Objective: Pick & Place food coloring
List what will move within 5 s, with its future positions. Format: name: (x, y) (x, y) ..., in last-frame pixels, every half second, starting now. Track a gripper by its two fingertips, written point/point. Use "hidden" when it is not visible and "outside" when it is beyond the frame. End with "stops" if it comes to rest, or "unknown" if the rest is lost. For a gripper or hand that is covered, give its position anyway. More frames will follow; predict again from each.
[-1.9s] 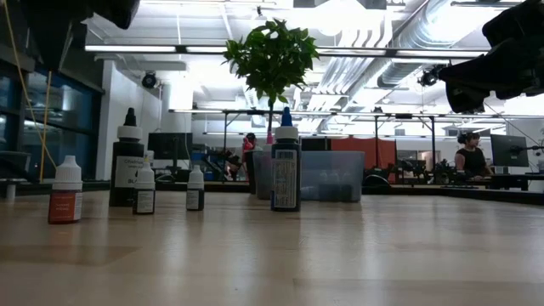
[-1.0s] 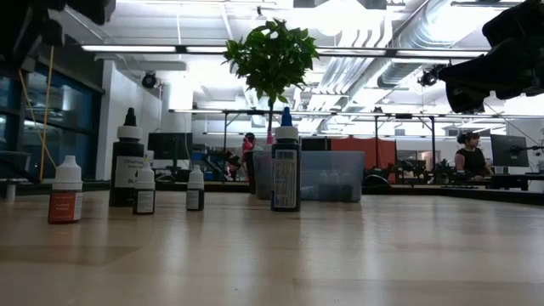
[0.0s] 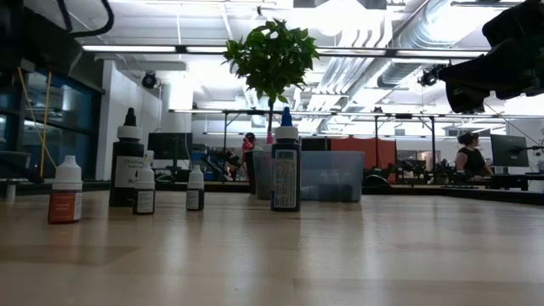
robot's left gripper: outside outside outside (14, 160)/outside (4, 171)/outside outside outside outside outside outside outside

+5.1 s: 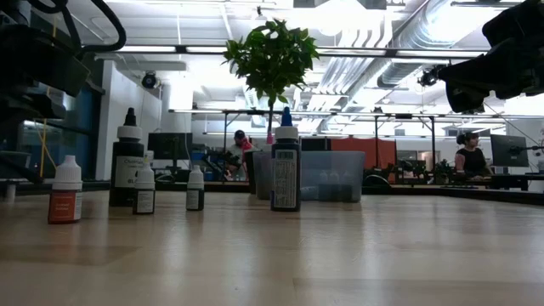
small dark food coloring bottle: hidden hidden hidden (144, 39) (243, 35) (308, 76) (313, 116) (312, 137) (312, 157) (311, 174) (309, 175)
robot's left gripper: outside outside (48, 69)/(40, 66) (145, 34)/(141, 30) (243, 34)/(241, 31) (302, 76)/(303, 74) (310, 115)/(310, 115) (310, 143)/(309, 144) (306, 157)/(305, 158) (304, 169)/(303, 170) (310, 167)/(309, 169)

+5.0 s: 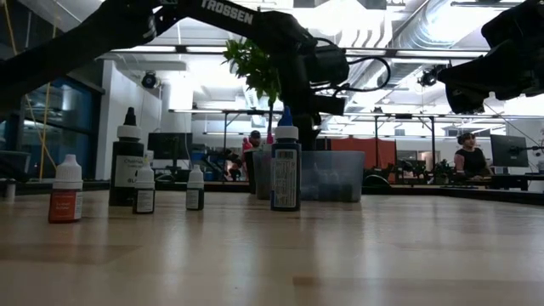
robot's left gripper: (310, 167)/(309, 169) (310, 172)/(308, 175) (302, 141)/(302, 143) (269, 82)/(268, 77) (251, 37)/(248, 25) (148, 82)/(139, 75) (129, 97)/(119, 96) (140, 109)/(117, 108) (143, 114)/(117, 107) (135, 142)/(104, 138) (146, 139)/(117, 135)

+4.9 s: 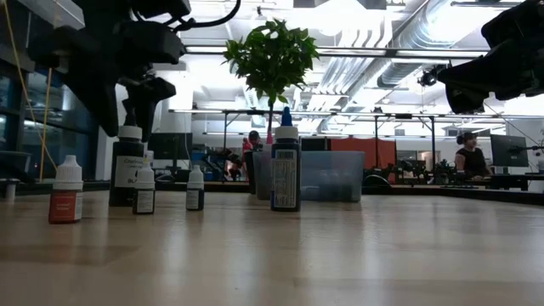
large black food coloring bottle: (128, 160) (128, 160) (136, 146) (145, 133) (178, 104) (237, 72) (279, 79) (295, 125) (291, 154) (287, 162) hidden
robot's left gripper: (147, 139)/(117, 135) (143, 139)/(121, 135) (139, 138)/(126, 136) (137, 137)/(125, 135) (187, 71)/(179, 68) (233, 57)/(230, 55) (283, 64)/(280, 63) (297, 113)/(295, 114) (296, 132)/(299, 133) (286, 135)/(292, 134) (282, 147)/(290, 148)

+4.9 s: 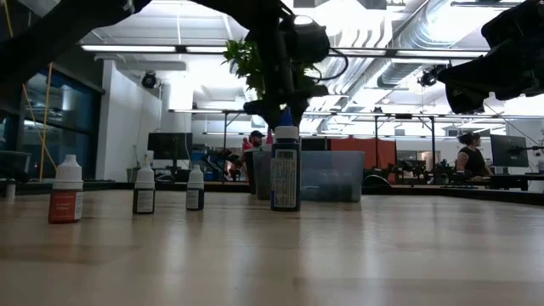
robot's left gripper: (284, 144)/(292, 144) (273, 146)/(281, 148) (268, 146)/(281, 148) (266, 143)/(282, 147) (296, 123)/(307, 126) (326, 79)/(331, 78) (262, 23)/(251, 7) (190, 15)/outside (121, 64)/(108, 49) (85, 113)/(81, 100) (62, 133)/(52, 117)

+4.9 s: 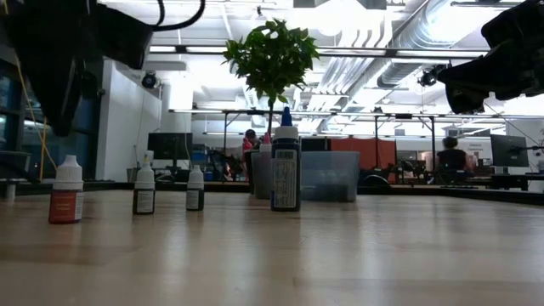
robot's left gripper: (65, 135)/(58, 120) (74, 121)/(64, 108) (104, 138)/(110, 132) (82, 159)/(88, 157) (68, 161)/(70, 161) (70, 172)/(71, 174) (73, 174)/(70, 176) (78, 179)/(70, 182) (75, 179)/(66, 182) (74, 180)/(68, 182) (78, 180)/(75, 181)

